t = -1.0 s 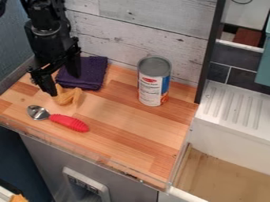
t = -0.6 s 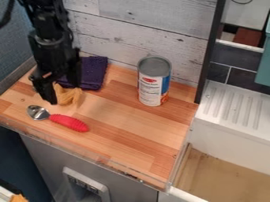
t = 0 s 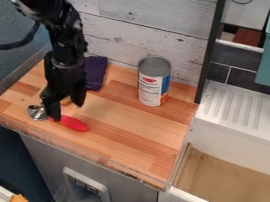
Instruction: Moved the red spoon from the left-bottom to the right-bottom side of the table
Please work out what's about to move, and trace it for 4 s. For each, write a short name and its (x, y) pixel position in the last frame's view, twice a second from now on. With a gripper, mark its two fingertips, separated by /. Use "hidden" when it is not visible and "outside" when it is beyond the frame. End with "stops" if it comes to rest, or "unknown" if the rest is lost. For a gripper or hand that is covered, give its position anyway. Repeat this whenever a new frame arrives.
red-handled spoon: (59, 119) (59, 119) (58, 117) (58, 115) (91, 114) (132, 114) (150, 126) (151, 134) (154, 134)
black robot gripper: (57, 120)/(79, 105) (57, 129)/(77, 117) (58, 127)/(75, 116) (60, 124)/(73, 115) (89, 123)/(103, 117) (124, 122)/(141, 121) (140, 134)/(157, 139) (140, 141)/(155, 148) (143, 141)/(157, 148)

